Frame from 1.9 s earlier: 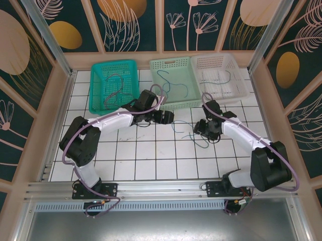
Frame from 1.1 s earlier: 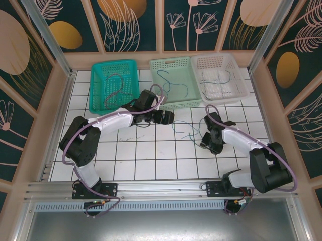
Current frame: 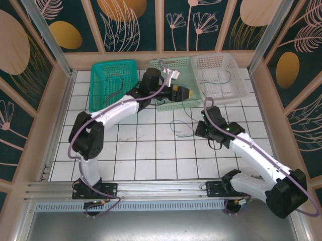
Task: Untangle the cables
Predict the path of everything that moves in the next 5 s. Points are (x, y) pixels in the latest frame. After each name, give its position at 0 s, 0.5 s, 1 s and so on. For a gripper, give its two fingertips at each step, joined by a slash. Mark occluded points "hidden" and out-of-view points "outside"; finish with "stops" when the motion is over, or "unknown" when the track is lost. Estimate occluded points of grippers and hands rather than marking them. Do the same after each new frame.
dark green cable: (193, 114) (188, 118) (188, 119) (194, 107) (200, 95) (205, 92) (210, 90) (214, 88) (214, 86) stops
robot's left gripper: (183, 91)/(191, 93) (183, 100)/(189, 102) (185, 102)/(186, 102) (184, 90)/(184, 90) (169, 78)/(183, 75) (155, 82)/(171, 81) (152, 87)/(168, 86) (151, 89)/(167, 88) (150, 92)/(166, 90) (152, 107)/(164, 106) (151, 113)/(163, 112)
robot's right gripper: (201, 129)/(201, 129) (195, 128)/(195, 129) (194, 130)/(194, 130) (180, 133)/(180, 133) (200, 116)/(200, 116) (220, 94)/(221, 94) (228, 89)/(228, 89) (225, 90)/(225, 90) (220, 90)/(229, 93) (212, 90)/(222, 93) (192, 128)/(201, 132)

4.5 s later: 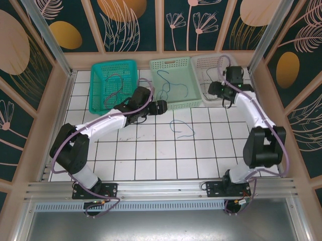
blue cable: (182, 129) (182, 129) (182, 129) (181, 130) (180, 131) (180, 131) (180, 131) (181, 132) (187, 114) (186, 104) (185, 88)
robot's left gripper: (152, 107)/(164, 105) (151, 113)/(163, 112) (149, 118)/(161, 117) (149, 117)/(161, 117) (150, 117)/(162, 117) (159, 130)/(169, 130) (161, 129)/(171, 129) (160, 126)/(170, 127) (163, 119)/(173, 119) (165, 113)/(175, 114) (156, 114)/(171, 113)
robot's right gripper: (212, 90)/(222, 93) (192, 128)/(201, 131) (190, 135)/(197, 139) (192, 136)/(192, 136) (195, 134)/(195, 134) (194, 129)/(198, 131) (192, 132)/(196, 134) (195, 133)/(195, 134) (196, 113)/(196, 113) (196, 101)/(196, 101) (194, 87)/(194, 87)

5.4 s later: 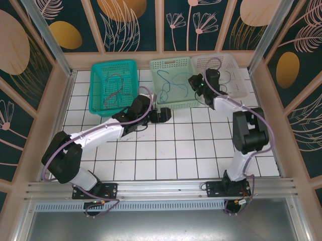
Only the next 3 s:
blue cable: (182, 82) (184, 88) stops
robot's left gripper: (154, 113)/(169, 112) (151, 111)/(166, 110) (136, 108)/(153, 108) (104, 114)/(124, 113) (83, 114)/(102, 110) (81, 113)/(99, 108) (81, 112)/(99, 108)
robot's right gripper: (190, 79)/(190, 79) (186, 75)/(194, 86) (209, 102)/(226, 105) (220, 114)/(236, 117) (217, 109)/(234, 112) stops

